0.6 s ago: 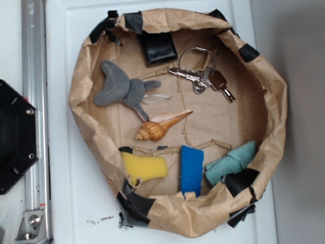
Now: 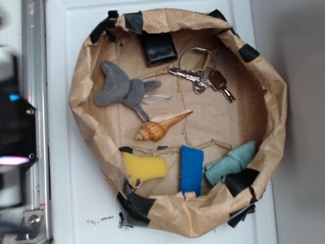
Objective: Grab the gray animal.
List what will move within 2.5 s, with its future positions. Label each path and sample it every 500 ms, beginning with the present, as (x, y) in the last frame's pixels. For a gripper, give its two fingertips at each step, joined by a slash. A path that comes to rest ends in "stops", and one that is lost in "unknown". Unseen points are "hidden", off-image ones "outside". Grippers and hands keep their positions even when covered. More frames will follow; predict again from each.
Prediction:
orange spiral seashell: (159, 126) hidden (159, 126) (161, 126) (165, 127) (168, 128)
black robot gripper: outside (185, 99)/(144, 92) (165, 88)/(132, 72) (140, 87)/(112, 77) (137, 90)/(112, 85) (134, 93)/(112, 91)

